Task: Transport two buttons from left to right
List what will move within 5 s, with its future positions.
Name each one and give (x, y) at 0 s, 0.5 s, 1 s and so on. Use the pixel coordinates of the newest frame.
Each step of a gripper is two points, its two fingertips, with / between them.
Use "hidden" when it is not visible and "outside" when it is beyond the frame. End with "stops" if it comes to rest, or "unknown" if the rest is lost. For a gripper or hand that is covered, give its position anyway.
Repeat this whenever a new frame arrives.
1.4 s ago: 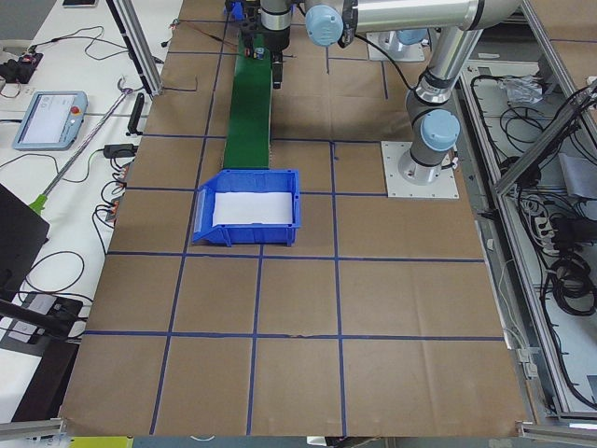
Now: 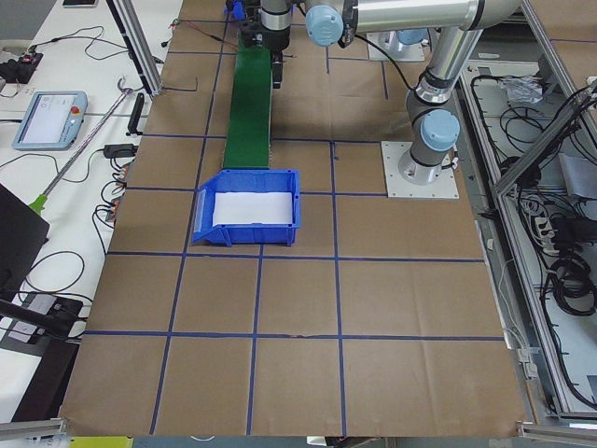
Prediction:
robot's right gripper: (255, 44)/(257, 38) (254, 1)/outside outside outside outside (258, 1)/outside (258, 3)/outside outside outside outside outside

